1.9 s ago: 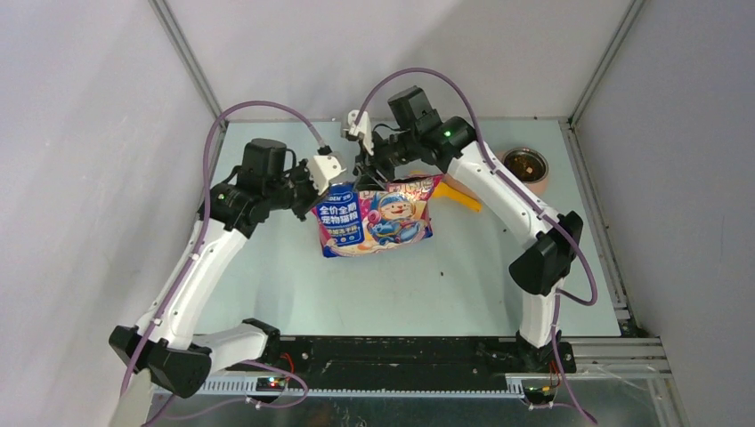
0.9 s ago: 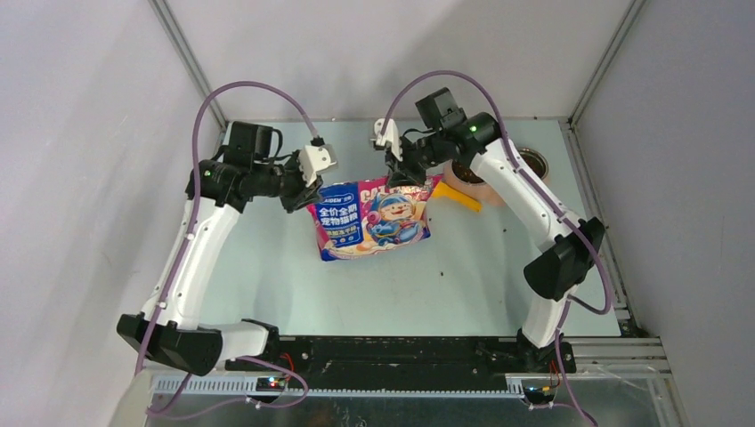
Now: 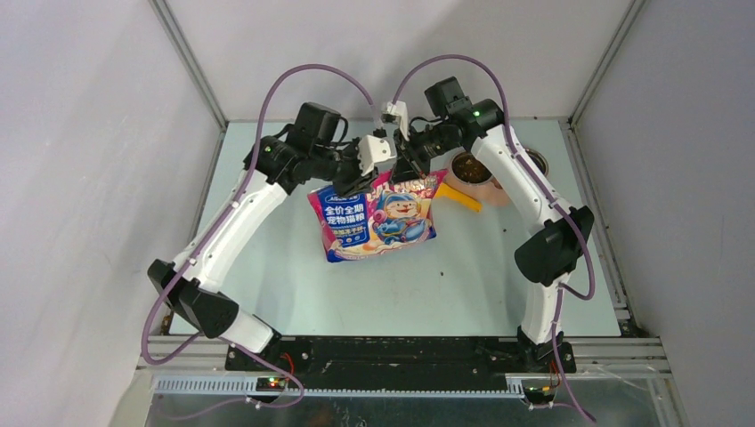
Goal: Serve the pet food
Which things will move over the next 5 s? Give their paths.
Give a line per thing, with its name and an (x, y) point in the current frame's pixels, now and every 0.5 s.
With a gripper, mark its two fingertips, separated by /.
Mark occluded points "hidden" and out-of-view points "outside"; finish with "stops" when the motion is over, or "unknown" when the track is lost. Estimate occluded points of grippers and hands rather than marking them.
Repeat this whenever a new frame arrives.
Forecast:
robot's left gripper: (371, 179)/(374, 190) (370, 175)/(370, 175) (361, 170)/(363, 174) (359, 171)/(360, 173) (331, 174)/(331, 174) (301, 184)/(310, 194) (316, 195)/(321, 205) (326, 190)/(329, 198) (331, 186)/(333, 194) (335, 194)/(335, 194) (329, 182)/(335, 213)
robot's right gripper: (390, 181)/(390, 181) (390, 177)/(390, 177) (392, 174)/(392, 174) (392, 174)/(392, 174) (396, 173)/(396, 173) (395, 165)/(398, 149) (360, 188)/(359, 165) (355, 189)/(356, 170) (357, 178)/(357, 178) (359, 182)/(360, 173) (366, 193)/(368, 174)

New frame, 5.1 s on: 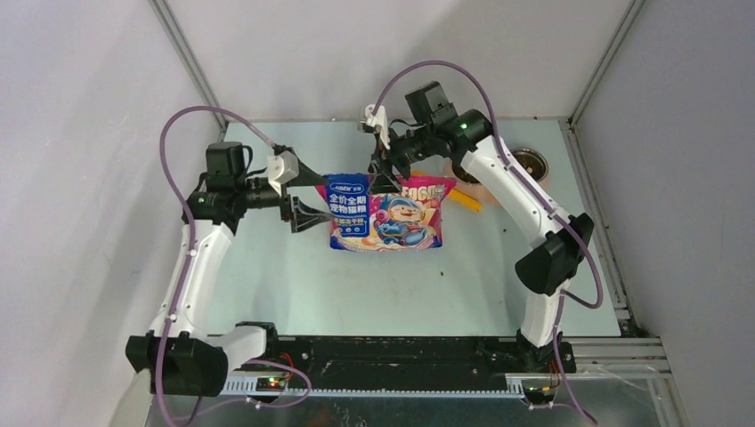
robot's left gripper: (328, 182)/(334, 215) (292, 171)/(308, 206) (318, 168)/(326, 197) (334, 182)/(334, 182) (332, 186)/(332, 186) (330, 196)/(330, 196) (328, 201)/(328, 201) (328, 196)/(329, 206) (329, 196)/(331, 208) (330, 196)/(333, 215) (336, 199)/(336, 199)
robot's right gripper: (367, 192)/(368, 173) (370, 190)/(371, 168) (368, 191)/(369, 169) (366, 189)/(368, 167) (359, 189)/(361, 165) (361, 194)/(361, 194) (351, 204)/(350, 193) (344, 200)/(344, 196) (336, 205)/(335, 200) (338, 198)/(338, 198) (339, 199)/(339, 198)

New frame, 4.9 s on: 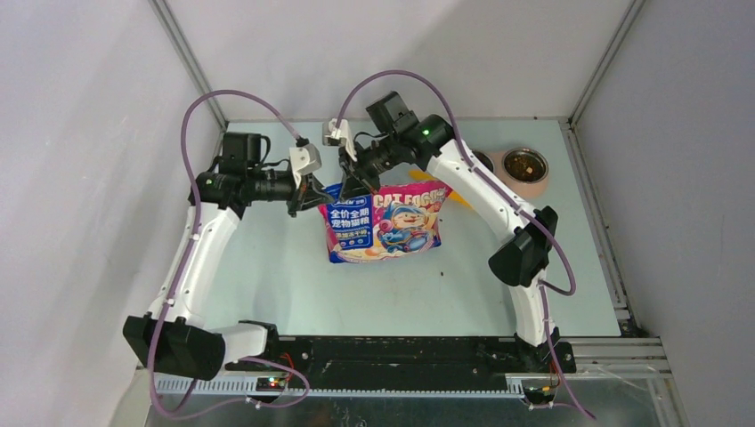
robot's right gripper: (339, 199)/(339, 199) (369, 190)/(369, 178) (374, 190)/(374, 190) (388, 195)/(388, 195) (401, 201)/(401, 194) (411, 200)/(411, 187) (424, 198)/(424, 187) (423, 192)/(423, 192) (427, 193)/(427, 193) (406, 211)/(405, 192) (403, 199)/(403, 195)

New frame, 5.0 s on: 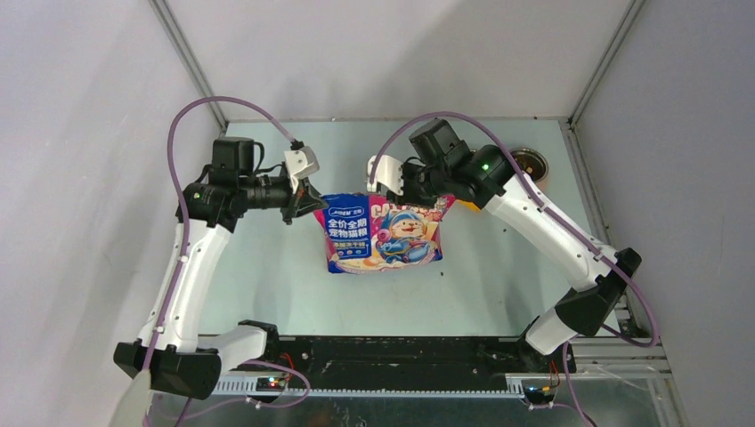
robot's right gripper: (403, 201)/(403, 192) (395, 196)/(395, 196) (386, 200)/(386, 191) (391, 204)/(391, 184) (416, 200)/(416, 194) (414, 203)/(414, 198) (413, 202)/(413, 202) (411, 207)/(411, 207) (403, 227)/(401, 201) (392, 212)/(392, 197) (394, 210)/(394, 210)

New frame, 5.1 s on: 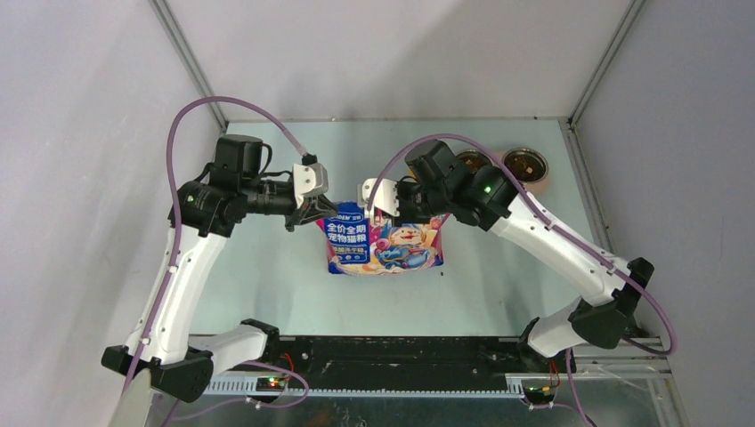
robot's left gripper: (338, 210)/(338, 213) (338, 211)/(338, 213) (338, 211)/(338, 213) (338, 213)/(338, 215) (337, 213)/(337, 216) (341, 213)/(342, 223) (367, 205)/(367, 217) (384, 220)/(384, 220) (378, 219)/(378, 219) (365, 179)/(366, 221) (376, 196)/(376, 220)
robot's right gripper: (394, 210)/(394, 210) (403, 211)/(404, 187) (407, 207)/(407, 207) (423, 207)/(425, 189) (435, 205)/(435, 205) (419, 207)/(420, 192) (405, 207)/(405, 207) (409, 208)/(409, 208) (403, 217)/(400, 196) (399, 216)/(398, 206) (399, 210)/(399, 210)

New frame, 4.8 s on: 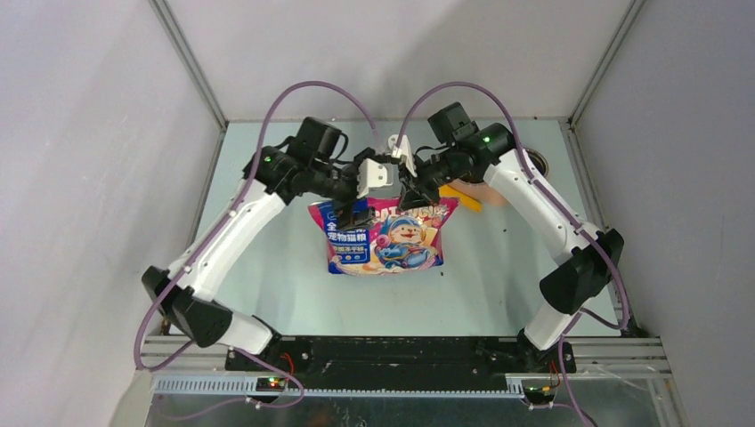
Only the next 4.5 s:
robot's left gripper: (374, 188)/(374, 226) (376, 210)/(376, 210) (374, 211)/(374, 211) (374, 211)/(374, 211) (373, 211)/(373, 211) (371, 210)/(371, 210) (372, 213)/(372, 213) (374, 216)/(374, 216) (370, 209)/(370, 209) (370, 208)/(370, 208)
robot's right gripper: (398, 210)/(398, 210) (399, 214)/(398, 208) (388, 210)/(388, 210) (384, 212)/(385, 205) (382, 214)/(383, 206) (379, 209)/(379, 208) (392, 208)/(392, 207) (405, 211)/(408, 191) (417, 211)/(417, 210) (418, 208)/(418, 208)

